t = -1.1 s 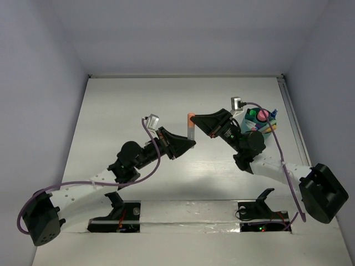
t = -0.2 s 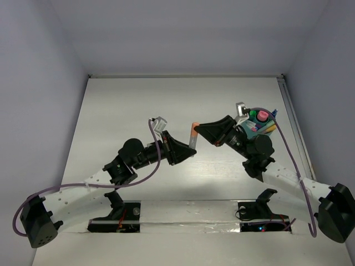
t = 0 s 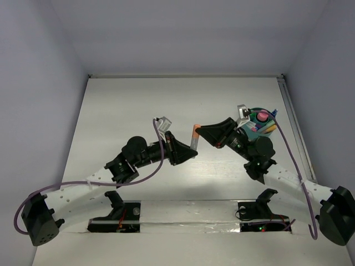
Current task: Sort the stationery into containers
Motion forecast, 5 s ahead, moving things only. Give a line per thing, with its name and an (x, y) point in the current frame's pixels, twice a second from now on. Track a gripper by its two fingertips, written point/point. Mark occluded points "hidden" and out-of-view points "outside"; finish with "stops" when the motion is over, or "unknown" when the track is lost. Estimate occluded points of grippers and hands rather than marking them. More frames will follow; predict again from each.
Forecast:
orange-capped highlighter: (195, 141) (196, 146) (196, 147) (192, 146) (179, 134) (178, 149) (182, 160) (182, 161) (198, 146) hidden hidden
robot's left gripper: (196, 149)/(197, 150) (197, 153)/(198, 154) (193, 156)/(194, 157) (197, 154)/(199, 155) (183, 124)/(186, 127) (172, 139)/(175, 142) (171, 140)/(175, 142) (143, 129)/(156, 136) (135, 131)/(153, 137) (131, 133)/(149, 139) (132, 133)/(151, 141)
robot's right gripper: (194, 131)/(194, 130) (195, 138)/(196, 137) (197, 144)/(197, 143) (195, 143)/(195, 142) (197, 161)/(197, 161) (210, 129)/(210, 129) (185, 144)/(193, 142) (171, 162)/(181, 155) (183, 147)/(186, 146) (267, 110)/(270, 113) (282, 112)/(285, 115)

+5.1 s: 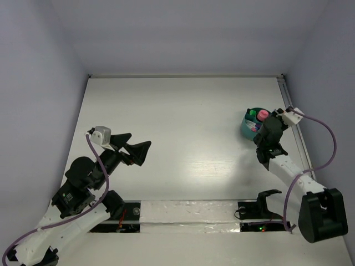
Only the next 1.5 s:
robot's right gripper: (280, 112)/(283, 115) (275, 113)/(278, 115) (270, 119)/(272, 121) (265, 108)/(279, 120)

